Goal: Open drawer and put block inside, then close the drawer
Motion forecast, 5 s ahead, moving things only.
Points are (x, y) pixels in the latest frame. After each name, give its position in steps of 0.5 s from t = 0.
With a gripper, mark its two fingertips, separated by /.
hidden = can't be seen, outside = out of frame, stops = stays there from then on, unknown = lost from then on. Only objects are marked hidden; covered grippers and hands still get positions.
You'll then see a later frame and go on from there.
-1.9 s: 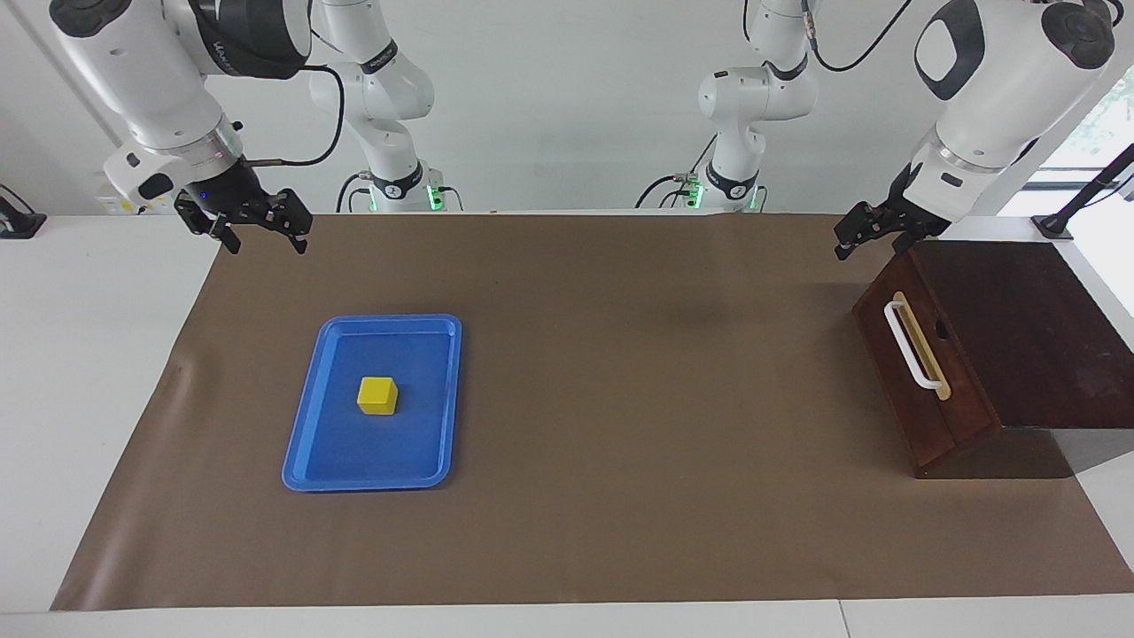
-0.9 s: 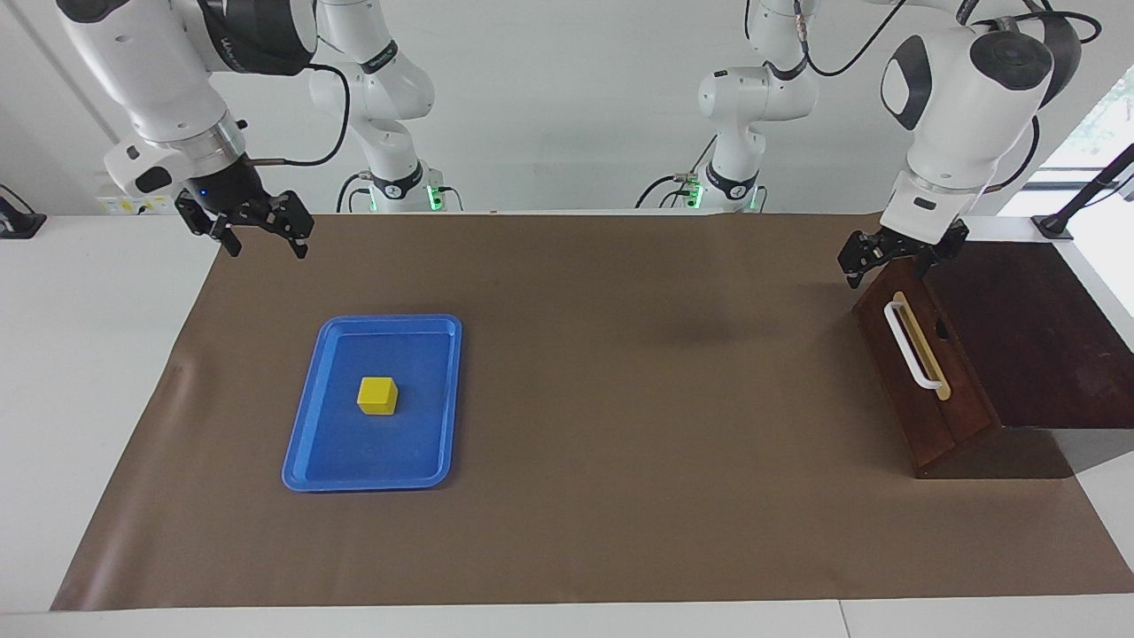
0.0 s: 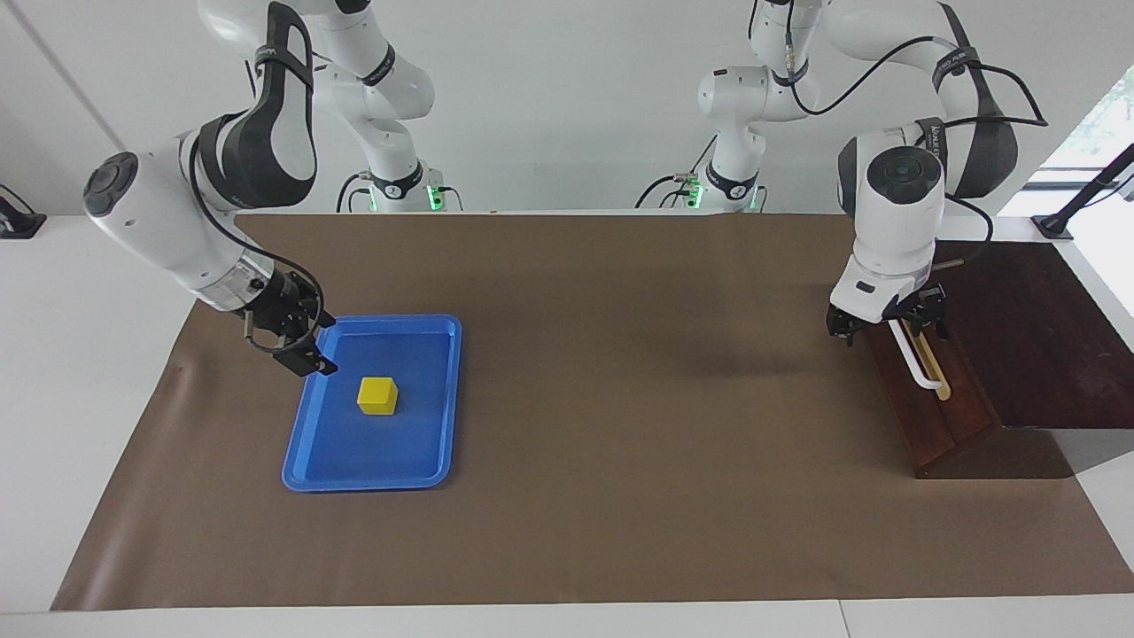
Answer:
wooden drawer with white handle: (971, 349) (971, 349) (971, 349) (970, 349) (963, 349) (941, 349) (914, 349) (902, 349) stops
robot's left gripper: (853, 341)/(914, 332) (870, 355)/(931, 345) (867, 360)/(926, 351) (863, 366)/(921, 359) (850, 371)/(908, 364) (827, 373)/(884, 367) (795, 371)/(852, 366) (784, 370)/(840, 364) (775, 367)/(831, 361) (784, 363)/(841, 356) (785, 342)/(843, 331)
robot's right gripper: (330, 327)/(332, 369) (342, 351)/(337, 397) (363, 360)/(360, 405) (363, 368)/(356, 412) (367, 371)/(359, 414) (373, 371)/(365, 412) (373, 370)/(366, 411) (372, 374)/(364, 415) (379, 378)/(371, 416) (381, 385)/(377, 409) (377, 389)/(374, 413)

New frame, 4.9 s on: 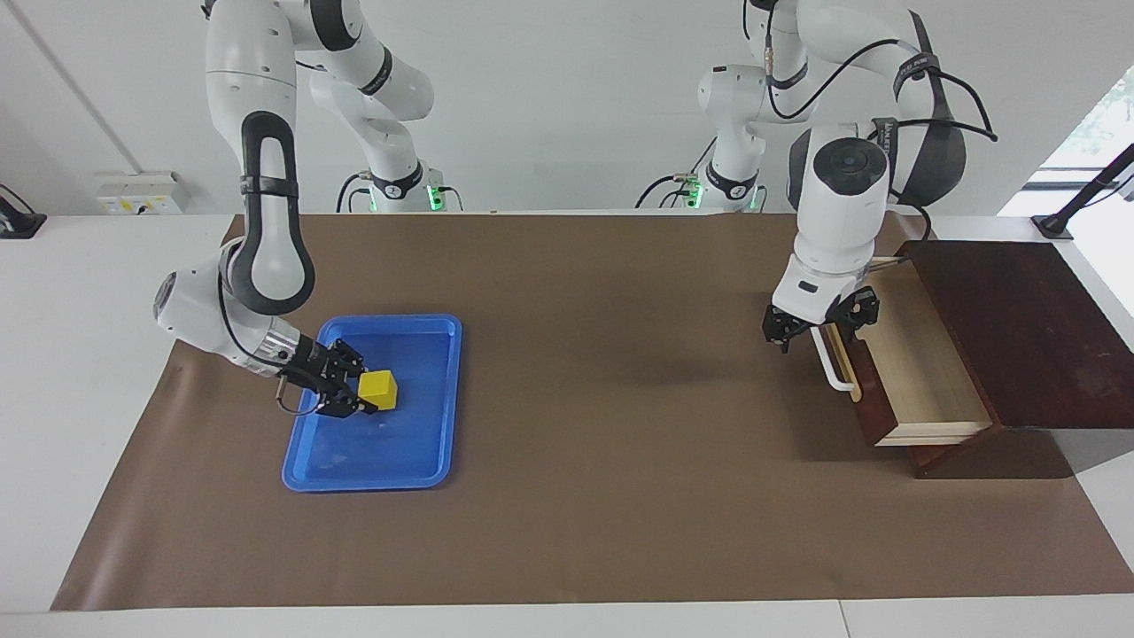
yellow block: (377, 390) (442, 387) (525, 375) (601, 352) (650, 346) stops
robot's left gripper: (787, 348)/(845, 337) (816, 320)/(864, 303) (808, 305)/(851, 283) (817, 318)/(829, 277) (748, 358)/(737, 308) (696, 351)/(683, 304) (693, 356)/(679, 310) (682, 361)/(664, 316) (669, 365)/(654, 320) (667, 366)/(654, 331) (669, 364)/(659, 338)
robot's right gripper: (378, 387)/(375, 411) (424, 390)/(424, 415) (523, 371)/(523, 400) (600, 345)/(605, 372) (639, 340)/(644, 367) (644, 344)/(651, 371) stops

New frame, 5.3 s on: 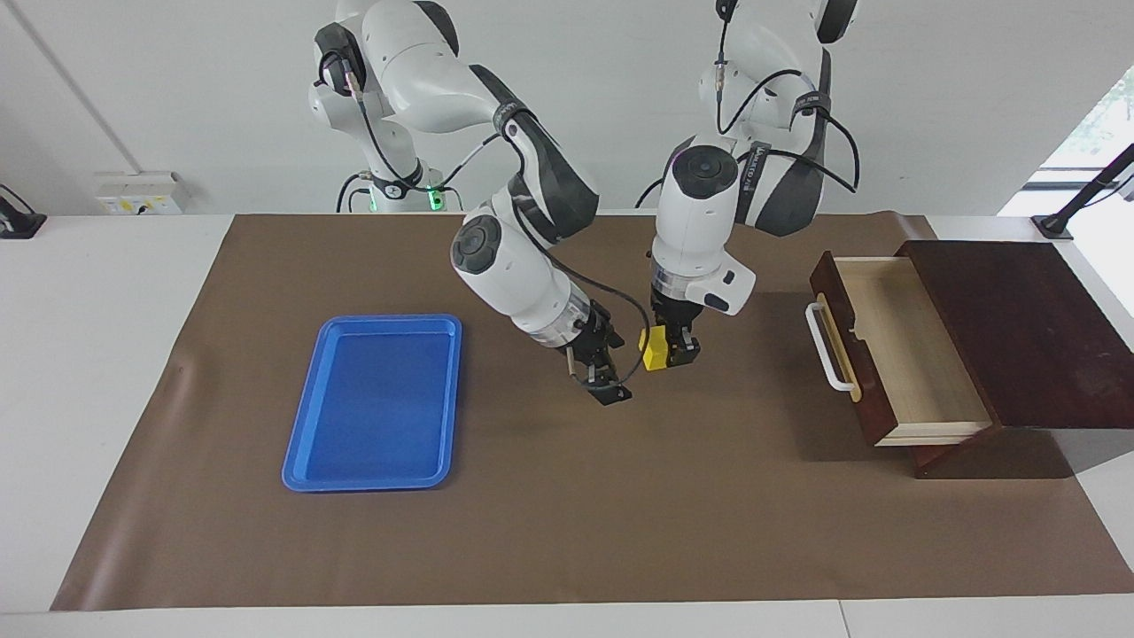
yellow block: (657, 349) (749, 333) (886, 310) (915, 323) (902, 333) (890, 336) (890, 337) (890, 337) (891, 337) (909, 337) hidden
wooden drawer with white handle: (897, 349) (897, 349) (897, 349) (897, 349) (897, 349) (897, 349) (897, 349) (897, 349) (897, 349) (914, 349) (964, 349)
robot's left gripper: (674, 364)/(663, 338) (768, 350)/(755, 322) (903, 328)/(888, 299) (932, 343)/(919, 315) (914, 353)/(905, 325) (901, 355)/(893, 329) (916, 356)/(900, 312) (860, 350)/(841, 304) (838, 361)/(820, 316) (872, 362)/(854, 317) (940, 358)/(916, 315)
robot's right gripper: (620, 348)/(626, 397) (531, 360)/(538, 408) (426, 330)/(453, 363) (327, 284)/(376, 300) (280, 253)/(337, 262) (273, 258)/(331, 264) stops

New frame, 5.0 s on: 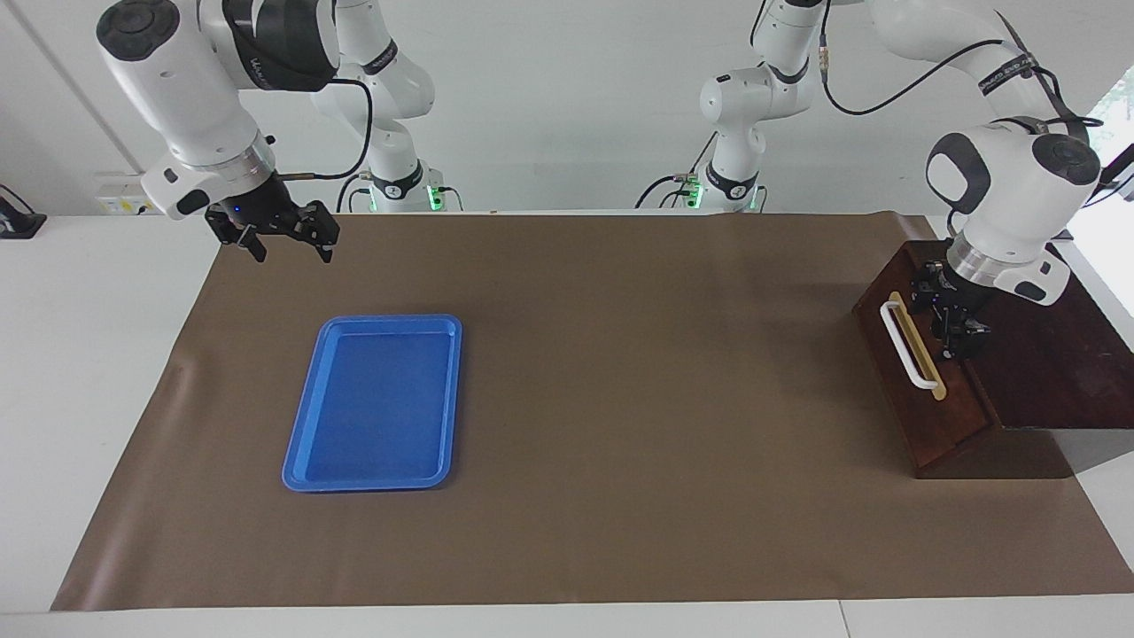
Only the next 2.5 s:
robot's left gripper: (942, 358)/(917, 315) (946, 356)/(923, 312) (925, 326)/(928, 285) (860, 281)/(901, 259) (863, 258)/(915, 249) (862, 253)/(917, 249)

